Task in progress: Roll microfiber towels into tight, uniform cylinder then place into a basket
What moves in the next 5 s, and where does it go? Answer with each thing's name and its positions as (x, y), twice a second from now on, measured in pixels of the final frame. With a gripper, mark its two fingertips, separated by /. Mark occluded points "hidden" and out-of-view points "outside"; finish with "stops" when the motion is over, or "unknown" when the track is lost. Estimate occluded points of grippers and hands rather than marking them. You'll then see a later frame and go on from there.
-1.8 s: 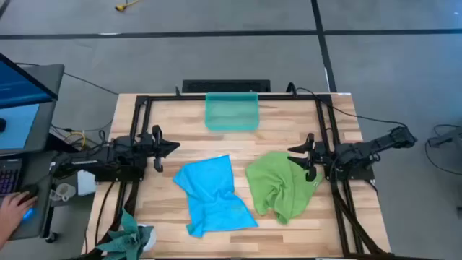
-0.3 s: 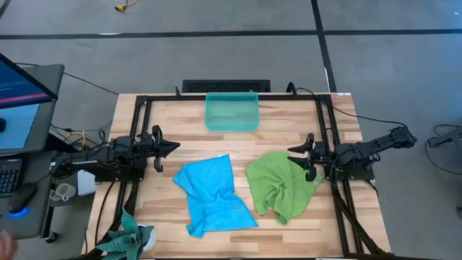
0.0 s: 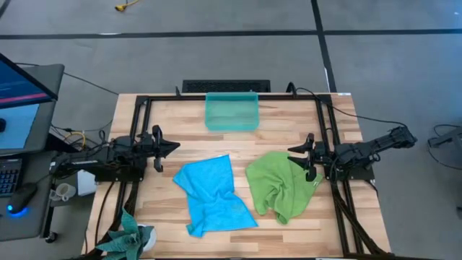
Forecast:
robot's right gripper: (287, 158)/(287, 149) (287, 158)/(287, 149) (287, 158)/(287, 149) (287, 158)/(287, 149) (287, 158)/(287, 150) (287, 158)/(287, 150) (287, 158)/(288, 149) (287, 158)/(288, 149) (297, 147)/(297, 138) (309, 137)/(309, 128) (288, 129)/(290, 121)

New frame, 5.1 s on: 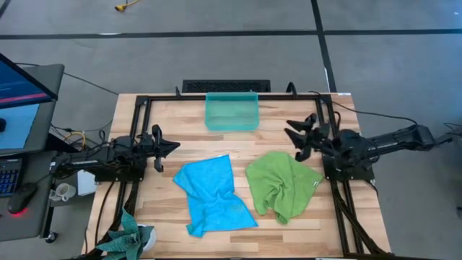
robot's right gripper: (283, 129)/(285, 121) (264, 137)/(267, 128) (250, 137)/(254, 127) (241, 139)/(244, 128) (227, 152)/(228, 141) (222, 160)/(223, 150) (223, 159)/(224, 149) (224, 162)/(225, 152) (226, 157)/(226, 156) (230, 158)/(230, 158) (236, 154)/(236, 154)

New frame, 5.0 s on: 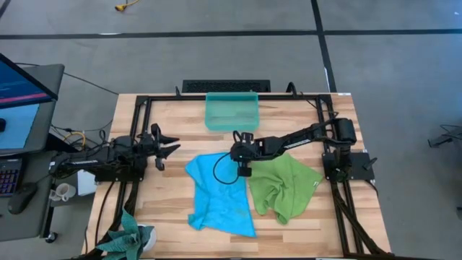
robot's left gripper: (180, 139)/(181, 144) (184, 143)/(185, 149) (186, 146)/(188, 150) (189, 153)/(192, 157) (189, 157)/(192, 161) (190, 161)/(193, 164) (189, 164)/(192, 167) (190, 165)/(191, 166) (193, 163)/(193, 163) (188, 159)/(188, 159) (177, 167)/(177, 167)
robot's right gripper: (236, 154)/(236, 154) (236, 152)/(236, 152) (235, 151)/(235, 151) (236, 151)/(236, 150) (236, 151)/(236, 150) (236, 151)/(236, 151) (236, 151)/(236, 151) (236, 151)/(236, 151) (236, 152)/(236, 152) (237, 159)/(237, 159) (239, 173)/(239, 173)

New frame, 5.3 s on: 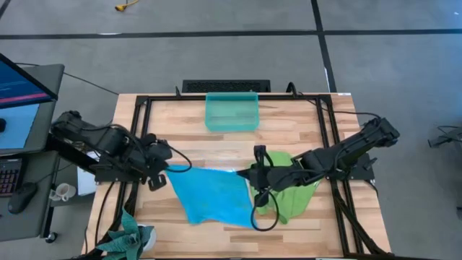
blue microfiber towel: (214, 195) (207, 187) (203, 185) (210, 216) (201, 234) (197, 231) (197, 223) (205, 233) (215, 201) (218, 197) (220, 187)
robot's left gripper: (168, 167)/(168, 167) (161, 168)/(161, 168) (164, 175)/(164, 175) (160, 210)/(160, 210) (149, 238)/(149, 238) (153, 227)/(153, 227) (151, 230)/(151, 230) (150, 223)/(150, 223) (170, 186)/(170, 186) (171, 173)/(171, 173) (174, 155)/(174, 155)
robot's right gripper: (237, 173)/(237, 173) (236, 170)/(236, 169) (241, 184)/(241, 183) (252, 210)/(252, 209) (243, 219)/(243, 218) (240, 209)/(240, 209) (243, 216)/(243, 215) (245, 214)/(245, 213) (238, 170)/(238, 169) (243, 166)/(243, 166) (239, 152)/(239, 152)

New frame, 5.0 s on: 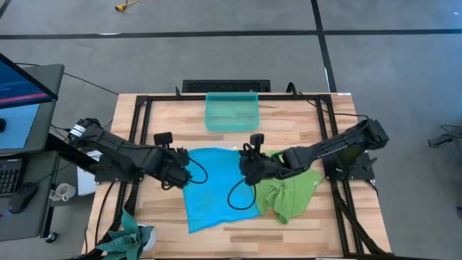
blue microfiber towel: (220, 187) (220, 191) (220, 197) (219, 198) (219, 199) stops
robot's left gripper: (174, 155)/(174, 155) (182, 169)/(182, 169) (183, 183)/(183, 183) (188, 198)/(188, 198) (189, 209)/(189, 209) (188, 214)/(188, 214) (187, 215)/(187, 217) (189, 212)/(189, 216) (195, 207)/(195, 211) (199, 202)/(199, 205) (197, 196)/(197, 199)
robot's right gripper: (239, 152)/(239, 152) (243, 163)/(243, 163) (245, 174)/(244, 174) (245, 184)/(245, 184) (247, 193)/(247, 193) (250, 199)/(249, 198) (251, 203)/(251, 202) (253, 210)/(253, 209) (255, 217)/(254, 212) (254, 219)/(252, 209) (260, 192)/(258, 186)

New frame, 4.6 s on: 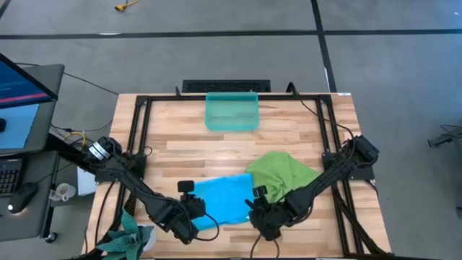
blue microfiber towel: (221, 201) (221, 201) (221, 201) (221, 201) (221, 201) (216, 192) (207, 181) (197, 180) stops
robot's left gripper: (199, 201)/(200, 204) (198, 195)/(198, 199) (214, 194)/(214, 198) (224, 183)/(224, 186) (221, 180)/(221, 183) (212, 171)/(214, 173) (187, 162)/(190, 164) (191, 163)/(193, 165) (212, 173)/(213, 176) (205, 165)/(207, 167) (197, 156)/(199, 158)
robot's right gripper: (254, 216)/(251, 206) (261, 187)/(260, 182) (263, 176)/(263, 171) (252, 159)/(252, 154) (251, 156)/(251, 151) stops

